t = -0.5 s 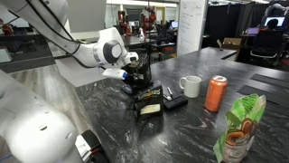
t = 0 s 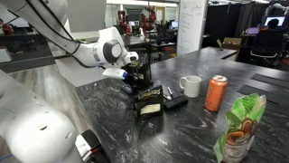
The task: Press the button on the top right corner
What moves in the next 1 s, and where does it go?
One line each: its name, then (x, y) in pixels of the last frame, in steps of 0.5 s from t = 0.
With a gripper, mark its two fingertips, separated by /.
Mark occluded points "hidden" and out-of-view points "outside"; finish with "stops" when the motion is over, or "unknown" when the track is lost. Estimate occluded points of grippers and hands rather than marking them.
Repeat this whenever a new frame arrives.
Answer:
gripper: (134, 89)/(134, 89) (136, 89)/(132, 88) (138, 88)/(128, 86)

